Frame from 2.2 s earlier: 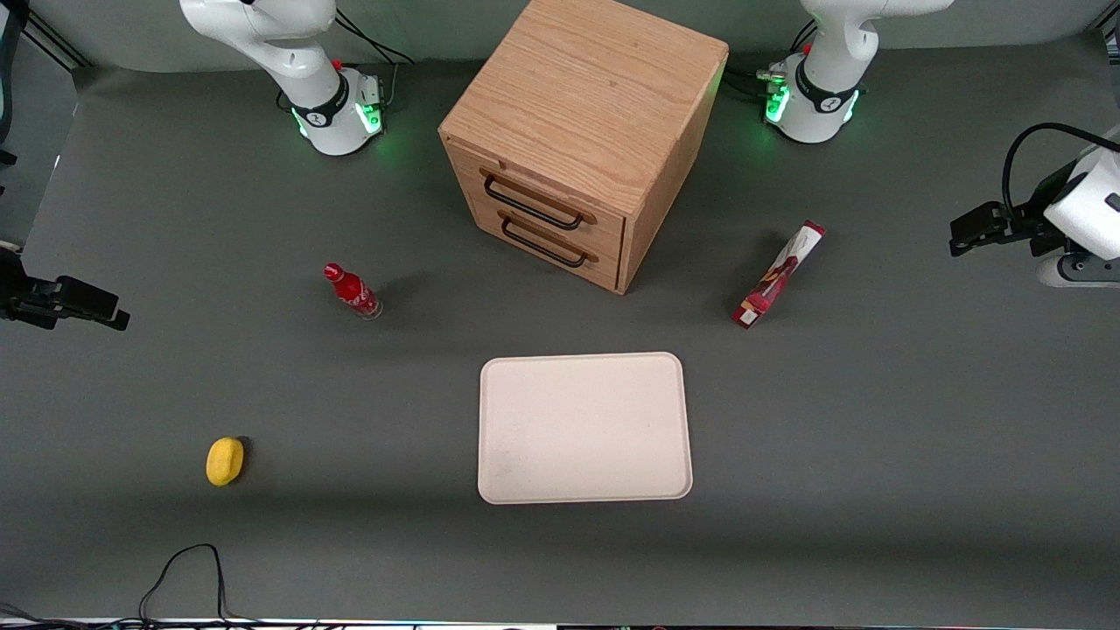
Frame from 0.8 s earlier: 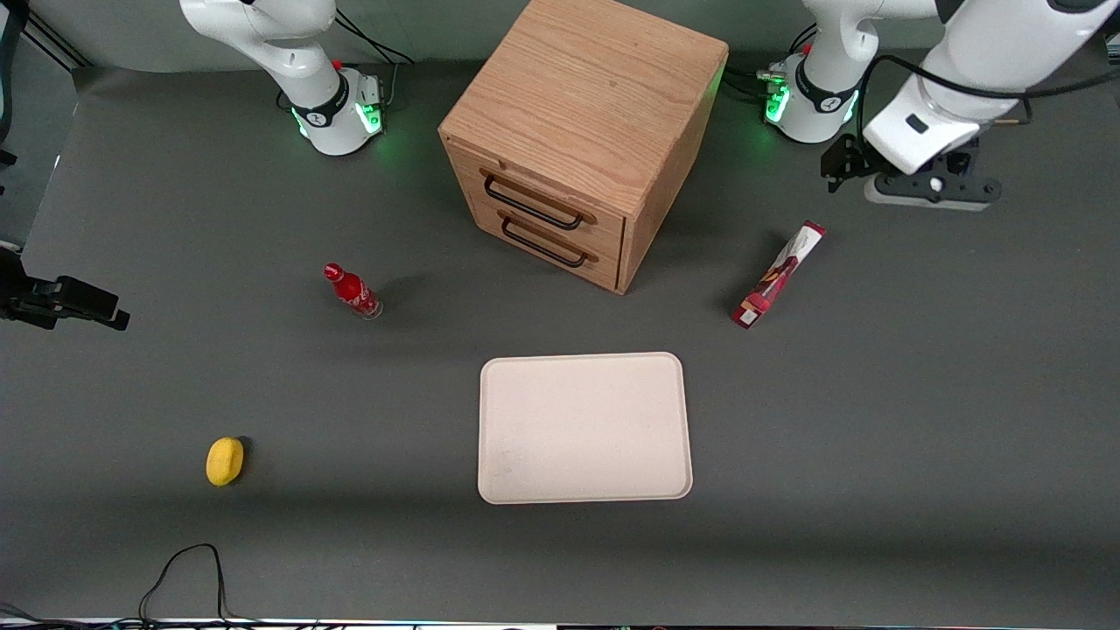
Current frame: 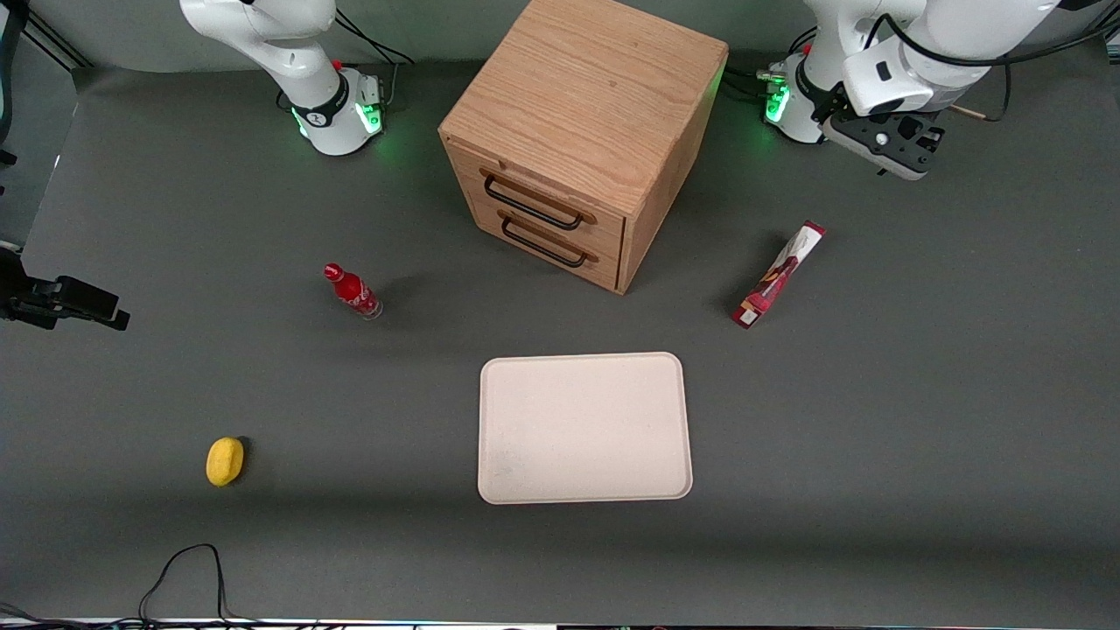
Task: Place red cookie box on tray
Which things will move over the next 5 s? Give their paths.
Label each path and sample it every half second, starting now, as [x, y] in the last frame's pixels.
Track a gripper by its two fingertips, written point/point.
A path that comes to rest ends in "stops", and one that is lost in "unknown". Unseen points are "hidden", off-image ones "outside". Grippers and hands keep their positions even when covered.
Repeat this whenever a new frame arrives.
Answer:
red cookie box: [779, 275] [779, 275] [779, 275] [779, 275] [779, 275] [779, 275] [779, 275] [796, 266] [851, 225] [879, 217] [813, 276]
gripper: [822, 140]/[878, 168] [806, 175]/[856, 205] [780, 225]/[825, 252] [769, 241]/[811, 267] [764, 254]/[804, 281] [772, 265]/[792, 278] [781, 272]/[782, 272] [798, 265]/[799, 266] [866, 213]/[868, 214] [898, 196]/[900, 197] [837, 293]/[839, 293]

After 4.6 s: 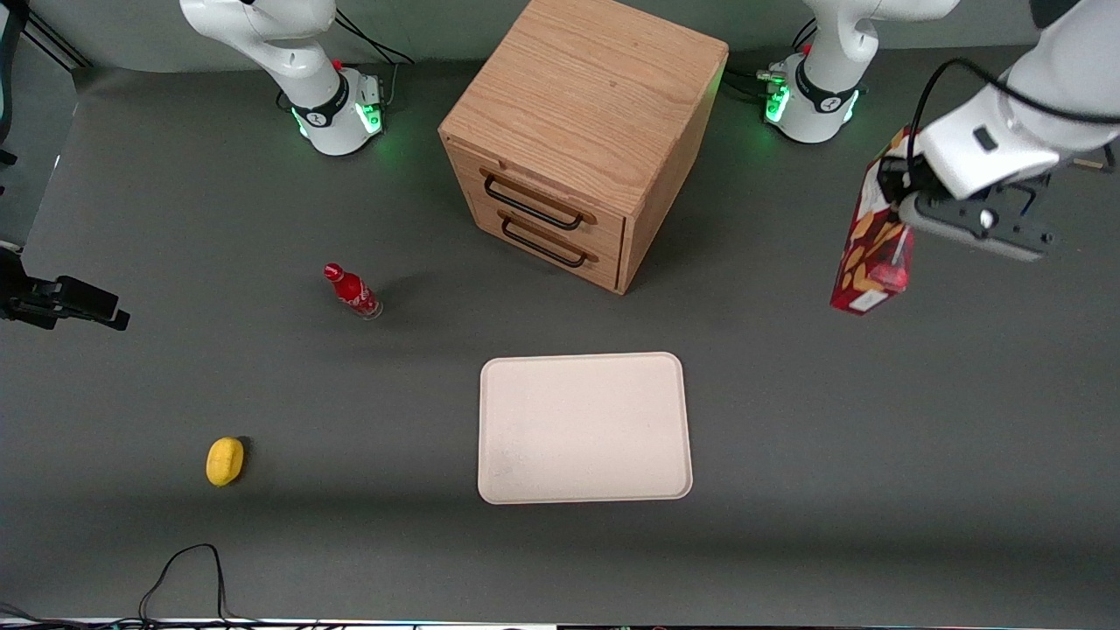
red cookie box: [882, 220] [788, 295] [717, 356] [696, 388] [680, 411] [671, 417] stops
gripper: [892, 217]/[895, 218] [807, 314]/[809, 314] [719, 346]/[721, 346] [694, 397]/[696, 397] [679, 414]/[681, 413] [671, 419]/[673, 419] [664, 408]/[700, 406] [687, 348]/[751, 344] [792, 288]/[867, 279] [904, 267]/[977, 265] [946, 273]/[1020, 271]

